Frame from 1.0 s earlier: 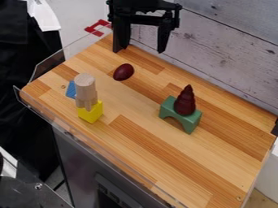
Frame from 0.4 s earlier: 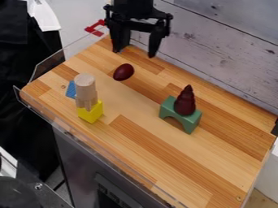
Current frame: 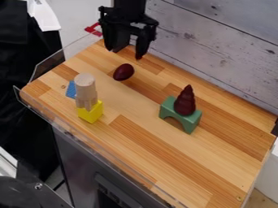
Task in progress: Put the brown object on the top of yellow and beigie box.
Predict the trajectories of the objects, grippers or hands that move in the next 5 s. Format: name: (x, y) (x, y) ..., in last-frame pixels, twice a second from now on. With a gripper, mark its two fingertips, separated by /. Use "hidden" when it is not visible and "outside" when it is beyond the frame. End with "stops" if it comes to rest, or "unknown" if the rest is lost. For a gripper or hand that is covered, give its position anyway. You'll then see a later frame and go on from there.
dark brown egg-shaped object: (124, 72) (124, 72) (124, 72) (124, 72) (124, 72) (123, 72) (121, 71) (119, 37) (107, 30) (92, 49) (84, 58)
black robot gripper: (109, 50)/(138, 59) (109, 58)/(134, 67) (107, 63)/(133, 72) (105, 68)/(130, 77) (104, 70)/(128, 80) (105, 71)/(127, 79) (107, 70)/(125, 77) (106, 37)/(125, 42) (93, 31)/(112, 37) (76, 52)/(98, 58) (67, 61)/(91, 68)

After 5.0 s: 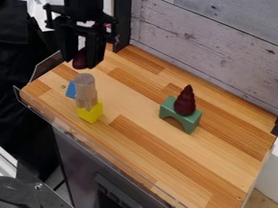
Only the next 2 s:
dark brown egg-shaped object: (84, 58) (79, 68) (79, 74) (80, 76) (80, 77)
black robot gripper: (67, 61)/(91, 68) (62, 71)/(85, 78) (62, 78)/(85, 85) (58, 79)/(88, 87) (55, 80)/(90, 89)

